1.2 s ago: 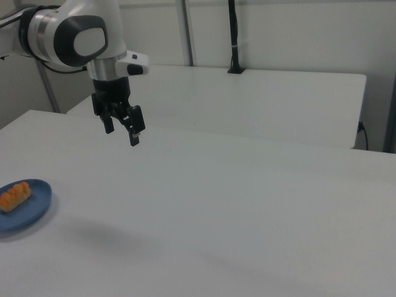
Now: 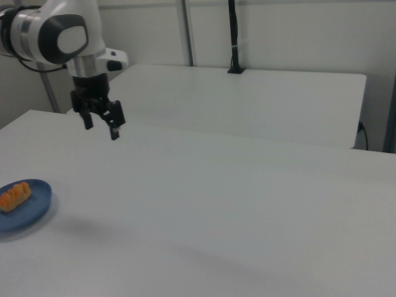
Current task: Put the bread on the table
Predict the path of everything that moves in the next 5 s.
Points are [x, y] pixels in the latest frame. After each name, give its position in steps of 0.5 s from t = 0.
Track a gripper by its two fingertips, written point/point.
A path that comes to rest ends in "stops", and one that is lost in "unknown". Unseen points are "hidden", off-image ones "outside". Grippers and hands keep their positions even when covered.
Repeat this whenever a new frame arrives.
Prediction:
golden braided bread: [14, 197] [14, 197] [14, 197] [14, 197] [14, 197] [15, 197] [16, 191] [17, 183] [32, 164] [48, 144] [103, 145]
gripper: [119, 139]/[95, 130] [60, 131]/[39, 121] [16, 155]/outside [13, 183]/outside [16, 196]/[1, 187] [18, 203]/[5, 195] [17, 204]/[13, 202] [18, 193]/[16, 191] [24, 167]/[22, 166] [34, 146]/[31, 145] [100, 147]/[97, 146]

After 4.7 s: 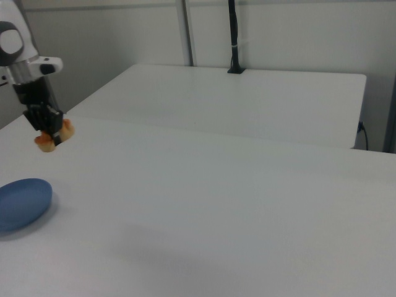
golden braided bread: [55, 135] [142, 153] [189, 189] [227, 229] [263, 267] [257, 265] [252, 263] [254, 266] stops
gripper: [57, 144]/[54, 144] [137, 155]/[133, 155] [215, 198]/[209, 197] [255, 246]/[250, 244] [269, 277]/[264, 275] [266, 276]/[261, 275] [277, 280]/[249, 270] [279, 282]/[247, 271] [281, 277]/[247, 265] [260, 221]/[228, 210] [175, 152]/[149, 144]

